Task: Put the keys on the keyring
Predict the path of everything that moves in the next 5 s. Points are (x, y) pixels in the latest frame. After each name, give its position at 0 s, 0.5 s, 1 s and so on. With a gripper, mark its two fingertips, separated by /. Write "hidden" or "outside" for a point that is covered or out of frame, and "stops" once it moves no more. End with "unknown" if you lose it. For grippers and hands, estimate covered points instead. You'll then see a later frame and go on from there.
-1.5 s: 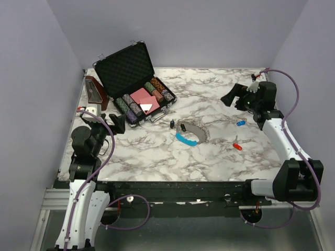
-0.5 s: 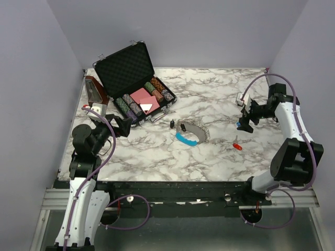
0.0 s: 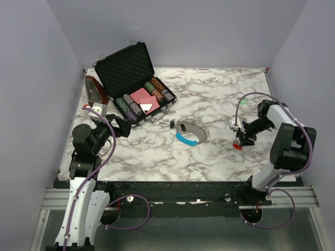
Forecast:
key with red tag: (237, 145) (237, 145) (237, 145) (237, 145) (237, 144) (235, 143) (228, 140) (201, 149) (196, 150) stops
robot's left gripper: (116, 114)/(133, 118) (117, 114)/(133, 118) (117, 114)/(133, 118) (118, 114)/(134, 118) (118, 114)/(134, 118) (119, 114)/(134, 119) (123, 113)/(138, 120) (168, 140)/(173, 152) (185, 148)/(190, 158) (193, 151)/(197, 157) (194, 154)/(194, 154)
robot's right gripper: (239, 146)/(237, 138) (238, 145)/(236, 139) (236, 145)/(234, 140) (236, 145)/(235, 142) (235, 144)/(235, 143) (234, 142)/(234, 141) (228, 137)/(228, 137) (201, 145)/(201, 145) (197, 146)/(197, 146) stops

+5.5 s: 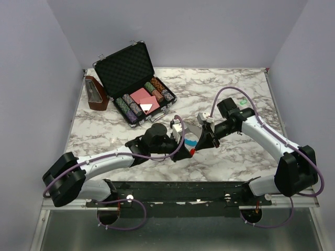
robot's left gripper: (192, 156)/(192, 156) (191, 161)/(191, 161) (176, 154)/(182, 157) (168, 150)/(174, 163) (173, 139)/(176, 143) (176, 143)/(178, 147) (179, 158)/(179, 166) (183, 157)/(184, 162) (189, 157)/(190, 160) (190, 154)/(190, 157) (188, 152)/(189, 155)
robot's right gripper: (195, 148)/(195, 148) (195, 153)/(195, 153) (193, 150)/(193, 150) (193, 150)/(193, 150) (192, 150)/(192, 150) (192, 151)/(192, 151) (193, 153)/(193, 153) (192, 157)/(192, 157) (191, 154)/(191, 154) stops

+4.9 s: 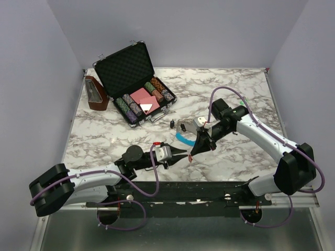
key with red tag: (190, 157) (190, 157) (190, 158) (190, 158) (187, 158) (193, 168) (198, 175) stops
robot's left gripper: (188, 152)/(188, 155) (188, 154)/(189, 156) (189, 154)/(190, 157) (190, 156)/(190, 156) (189, 155)/(189, 155) (188, 156)/(188, 156) (183, 160)/(183, 160) (177, 164)/(177, 164) (179, 166)/(179, 166) (169, 144)/(169, 144) (167, 133)/(167, 133)
robot's right gripper: (191, 154)/(191, 154) (191, 154)/(191, 154) (190, 155)/(190, 155) (190, 155)/(190, 154) (191, 154)/(190, 153) (191, 154)/(189, 151) (194, 161)/(192, 155) (199, 169)/(195, 161) stops

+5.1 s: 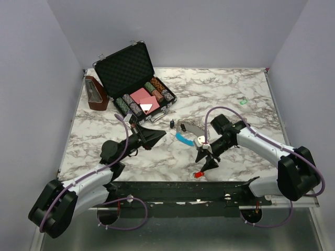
robot's left gripper: (165, 130)/(165, 130) (149, 115)/(149, 115) (149, 117)/(149, 117) (151, 125)/(149, 120) (124, 124)/(138, 131) (126, 129)/(141, 134) (126, 129)/(141, 135) (127, 129)/(141, 135) (128, 129)/(142, 136) (129, 129)/(143, 136) (131, 130)/(145, 136)
robot's right gripper: (200, 171)/(196, 162) (201, 171)/(196, 161) (202, 172)/(196, 162) (200, 170)/(194, 161) (196, 178)/(192, 172) (195, 180)/(191, 173) (194, 179)/(191, 174) (193, 177)/(193, 176) (195, 175)/(194, 172) (196, 176)/(194, 173) (195, 176)/(195, 176)

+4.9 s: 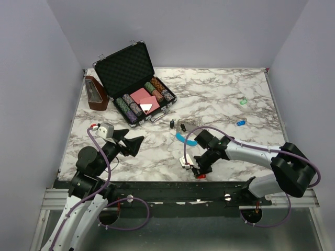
key with red tag: (200, 177) (197, 173) (193, 166) (189, 161) (189, 160) (188, 160) (187, 161) (185, 158) (184, 156) (183, 154) (196, 156)
robot's left gripper: (130, 129)/(144, 136) (149, 137)/(156, 146) (174, 148)/(179, 163) (182, 156)/(184, 164) (184, 157)/(186, 163) (186, 155)/(188, 158) (188, 157)/(188, 157) (184, 155)/(184, 155) (183, 153)/(183, 153) (183, 153)/(183, 153) (163, 142)/(171, 153)
robot's right gripper: (195, 176)/(194, 175) (192, 170)/(192, 170) (189, 155)/(189, 155) (190, 158)/(190, 158) (189, 157)/(189, 157) (188, 156)/(188, 156) (188, 156)/(188, 156) (187, 157)/(186, 155) (185, 156)/(184, 154) (184, 153)/(184, 153) (198, 153)/(198, 153)

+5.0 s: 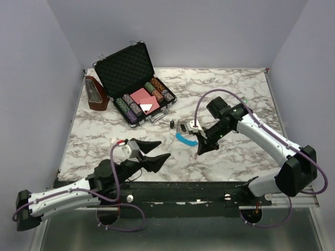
key with red tag: (196, 156) (241, 159) (241, 155) stops
robot's left gripper: (162, 142)/(171, 153) (147, 141)/(157, 152) (147, 142)/(158, 154) (147, 142)/(158, 154) (147, 142)/(158, 154) (148, 142)/(161, 155) (150, 141)/(164, 143) (166, 133)/(179, 133) (162, 140)/(175, 141) stops
robot's right gripper: (199, 153)/(199, 153) (244, 155)/(244, 155) (241, 151)/(241, 151) (239, 151)/(239, 150) (233, 145)/(234, 142) (209, 129)/(211, 124) (198, 129)/(203, 121) (197, 118)/(203, 116) (207, 121)/(212, 119) (210, 133)/(212, 132) (207, 138)/(210, 137)

